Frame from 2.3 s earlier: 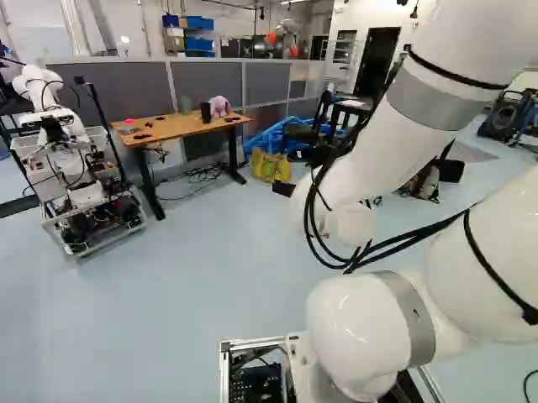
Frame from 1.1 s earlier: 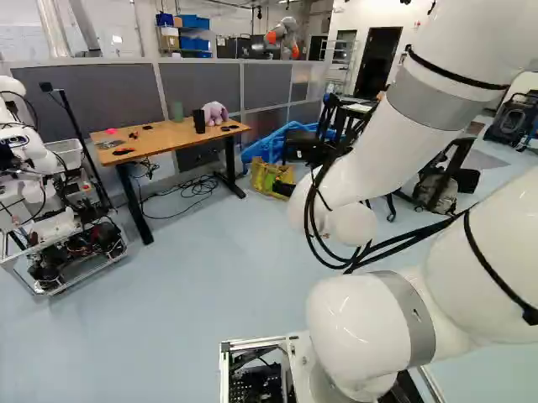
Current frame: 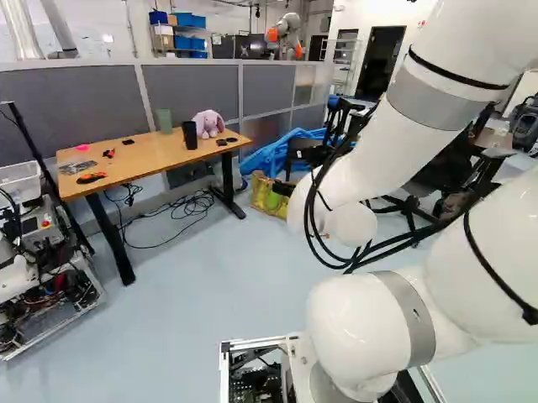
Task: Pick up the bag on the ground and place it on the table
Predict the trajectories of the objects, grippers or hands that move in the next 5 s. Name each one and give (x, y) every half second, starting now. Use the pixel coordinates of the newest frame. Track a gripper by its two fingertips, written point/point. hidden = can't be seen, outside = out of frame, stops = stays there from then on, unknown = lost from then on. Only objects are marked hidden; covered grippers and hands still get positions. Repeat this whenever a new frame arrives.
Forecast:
yellow and tan tote bag: (274, 197) (275, 207) (277, 219) (279, 232) (281, 247) (283, 262) (284, 265) (284, 268) stops
robot's right gripper: (278, 181)/(315, 180) (278, 181)/(315, 180) (278, 181)/(315, 180) (278, 181)/(315, 180) (278, 181)/(315, 180) (278, 181)/(315, 180) (278, 181)/(315, 180) (279, 179)/(315, 179) (287, 184)/(321, 188) (288, 191)/(321, 199) (284, 203)/(315, 213)

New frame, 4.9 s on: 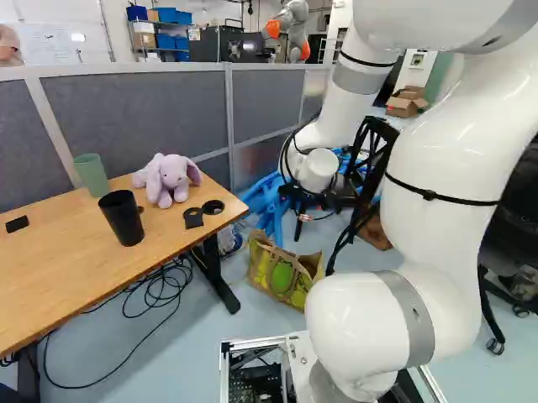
robot's right gripper: (285, 200)/(317, 210) (282, 206)/(312, 218) (282, 205)/(310, 216) (284, 208)/(310, 219) (283, 213)/(309, 224) (282, 220)/(308, 228) (281, 228)/(307, 230) (281, 236)/(305, 232) (281, 244)/(303, 234) (282, 251)/(300, 236) (284, 258)/(296, 239)

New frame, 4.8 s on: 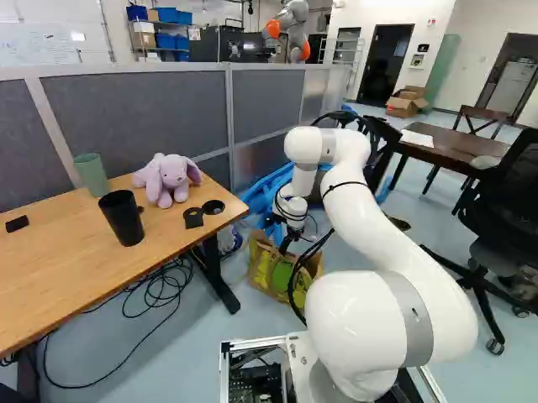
yellow and tan tote bag: (285, 270) (285, 270) (285, 270) (285, 270) (285, 270) (284, 270) (284, 268) (286, 264) (287, 260) (289, 256) (290, 252)
robot's right gripper: (283, 255)/(298, 238) (284, 261)/(296, 242) (283, 265)/(295, 246) (283, 270)/(294, 251) (282, 274)/(293, 255) (285, 271)/(290, 262) (288, 265)/(288, 265) (288, 261)/(289, 260) (289, 257)/(289, 256) (290, 252)/(290, 252) (291, 248)/(291, 248)

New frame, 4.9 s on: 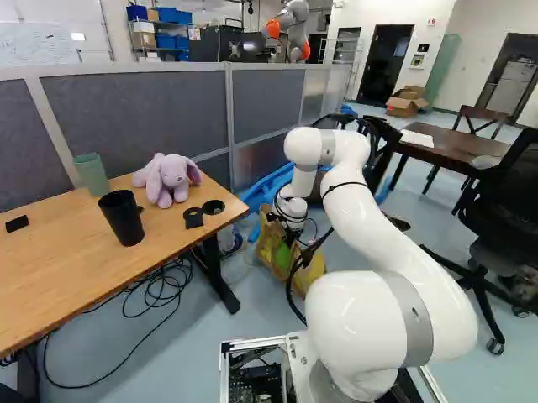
yellow and tan tote bag: (290, 253) (292, 251) (293, 251) (293, 247) (293, 241) (292, 234) (291, 227) (289, 217) (291, 209) (291, 203) (290, 198)
robot's right gripper: (290, 249)/(291, 248) (291, 244)/(292, 244) (292, 239)/(293, 239) (293, 234)/(293, 234) (293, 229)/(294, 229) (292, 222)/(293, 222) (290, 215)/(291, 215) (289, 207)/(290, 208) (291, 199)/(292, 199) (291, 193)/(292, 193) (290, 190)/(291, 190)

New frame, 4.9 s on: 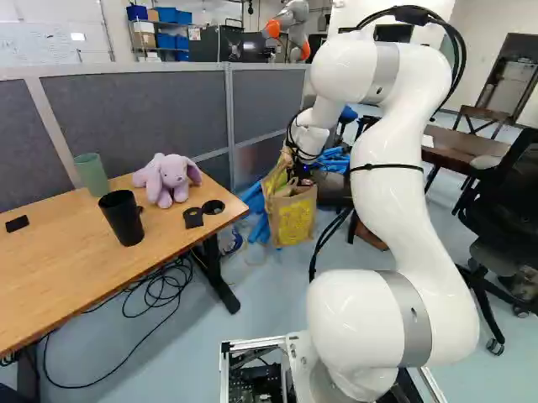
yellow and tan tote bag: (290, 199) (292, 192) (293, 185) (295, 178) (296, 170) (295, 164) (295, 158) (295, 153) (294, 147) (297, 139) (300, 132)
robot's right gripper: (290, 191)/(291, 191) (292, 185)/(292, 185) (294, 179)/(295, 179) (296, 172)/(297, 172) (297, 164)/(298, 164) (296, 158)/(297, 158) (295, 153)/(295, 153) (294, 148)/(295, 148) (294, 142)/(295, 143) (296, 135)/(297, 135) (299, 126)/(300, 126)

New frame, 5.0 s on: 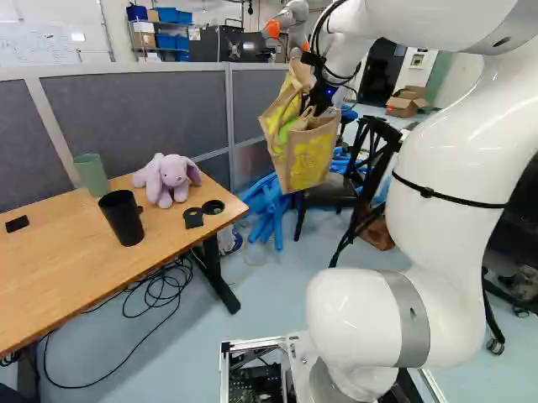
yellow and tan tote bag: (300, 132) (301, 125) (301, 118) (303, 111) (303, 106) stops
robot's right gripper: (299, 126)/(300, 126) (300, 120)/(301, 120) (300, 114)/(301, 114) (301, 107)/(302, 107) (302, 101)/(303, 101) stops

